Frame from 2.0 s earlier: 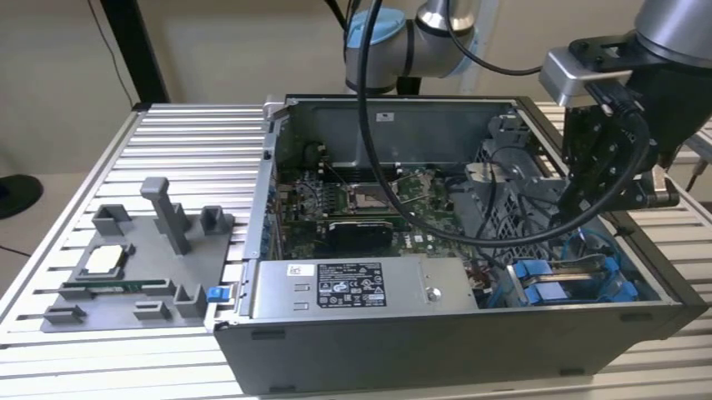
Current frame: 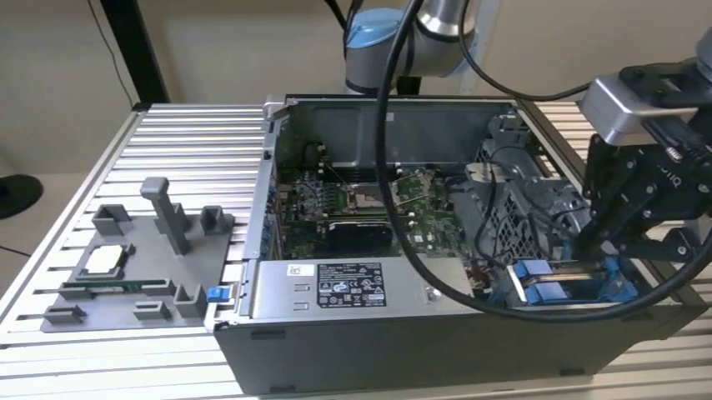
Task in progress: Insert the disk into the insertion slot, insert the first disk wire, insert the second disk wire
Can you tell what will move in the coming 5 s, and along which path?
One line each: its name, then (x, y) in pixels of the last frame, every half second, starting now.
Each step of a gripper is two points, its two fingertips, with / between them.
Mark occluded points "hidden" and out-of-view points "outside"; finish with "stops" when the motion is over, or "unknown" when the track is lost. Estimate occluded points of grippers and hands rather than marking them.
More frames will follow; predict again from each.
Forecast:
gripper: (588, 250)/(588, 250) (589, 254)/(589, 254) (589, 255)/(589, 255) (594, 256)/(594, 256) (600, 256)/(600, 256) (604, 255)/(604, 255) stops

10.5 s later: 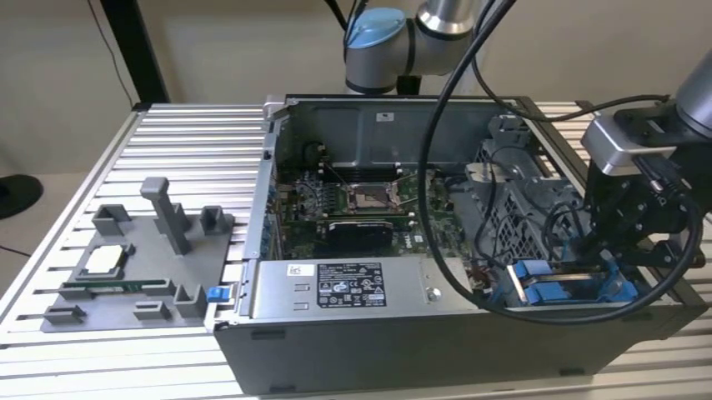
gripper: (589, 256)/(589, 256) (586, 259)/(586, 259) (584, 262)/(584, 262) (584, 262)/(584, 262) (584, 262)/(584, 262) (581, 252)/(592, 270) (578, 214)/(622, 283) (587, 199)/(635, 269) (598, 184)/(650, 254) stops

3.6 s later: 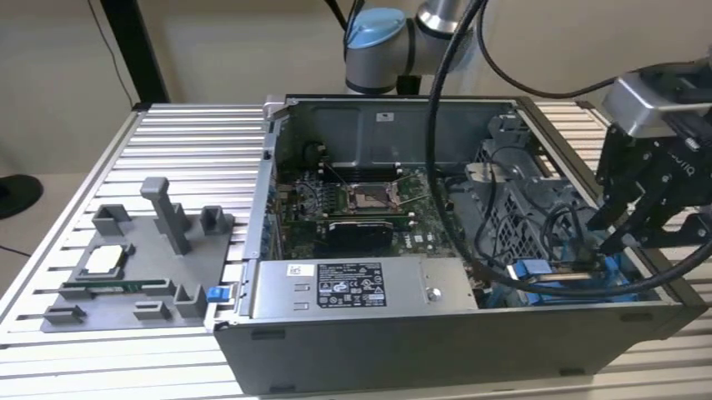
gripper: (589, 196)/(638, 266) (598, 183)/(651, 252) (599, 183)/(651, 252) (603, 182)/(656, 252) (612, 182)/(666, 251) (621, 181)/(677, 251) (626, 181)/(683, 250) (626, 181)/(683, 250) (629, 181)/(687, 250) (640, 180)/(699, 249) (638, 180)/(696, 249)

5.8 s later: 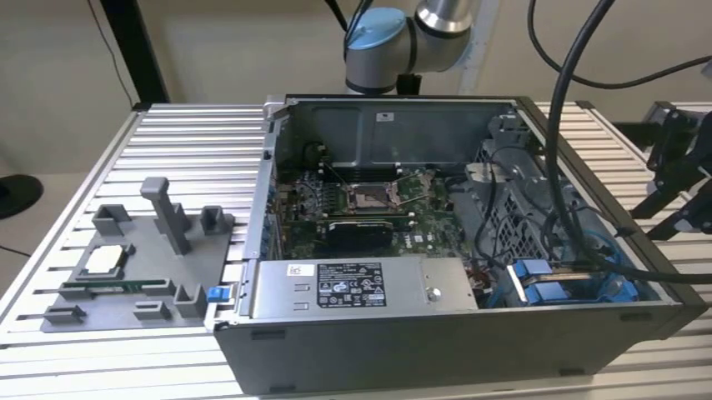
gripper: (633, 185)/(689, 254) (629, 188)/(684, 257) (626, 189)/(680, 257) (624, 188)/(675, 257) (622, 187)/(670, 256) (620, 187)/(666, 255) (620, 187)/(664, 257) (622, 189)/(666, 261) (628, 228)/(628, 228) stops

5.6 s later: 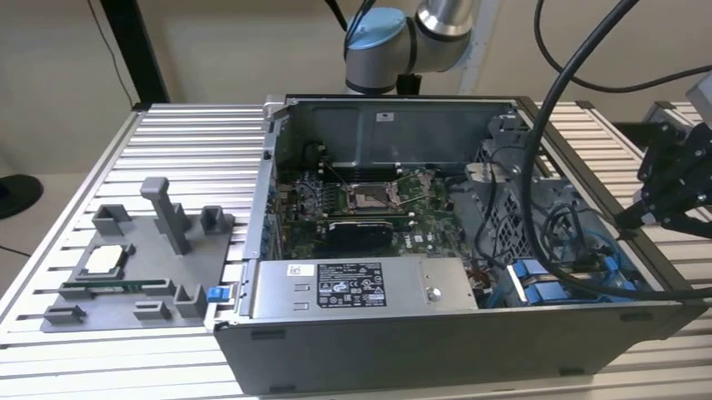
gripper: (624, 222)/(624, 222) (624, 221)/(624, 221) (618, 181)/(653, 252) (625, 171)/(661, 244) (628, 169)/(665, 242) (632, 173)/(671, 247) (636, 178)/(677, 255) (634, 183)/(678, 260) (632, 186)/(679, 263) (632, 191)/(679, 267) (628, 193)/(673, 269)

